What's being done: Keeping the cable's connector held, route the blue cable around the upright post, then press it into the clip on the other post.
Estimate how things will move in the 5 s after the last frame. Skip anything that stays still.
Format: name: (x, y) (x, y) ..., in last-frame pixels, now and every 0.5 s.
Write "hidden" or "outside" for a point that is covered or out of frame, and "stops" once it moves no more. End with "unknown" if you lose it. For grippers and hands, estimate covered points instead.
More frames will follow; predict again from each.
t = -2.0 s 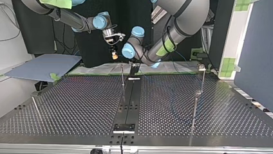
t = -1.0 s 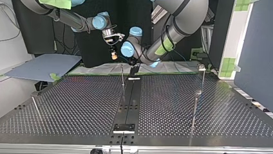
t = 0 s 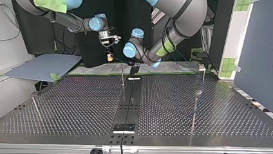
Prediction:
blue cable with connector: (172, 80) (171, 79) (170, 79) (169, 79) (168, 79) (168, 79) (167, 79) stops
robot's left gripper: (130, 67) (130, 67) (129, 66) (128, 68) (127, 68) (126, 68) (126, 68) (127, 71) (126, 72) (129, 76) (130, 77)
robot's right gripper: (110, 58) (109, 60) (108, 60) (107, 62) (105, 62) (101, 63) (100, 64) (100, 65) (99, 66) (97, 68) (96, 70)

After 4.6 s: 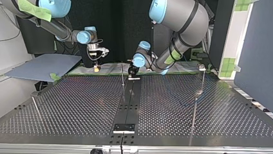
robot's left gripper: (129, 76) (131, 77) (132, 79) (131, 77) (132, 75) (130, 67) (125, 67) (124, 66) (124, 65) (124, 66) (128, 65)

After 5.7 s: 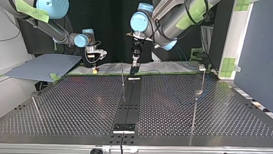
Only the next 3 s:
robot's left gripper: (134, 60) (139, 53) (145, 46) (148, 40) stops

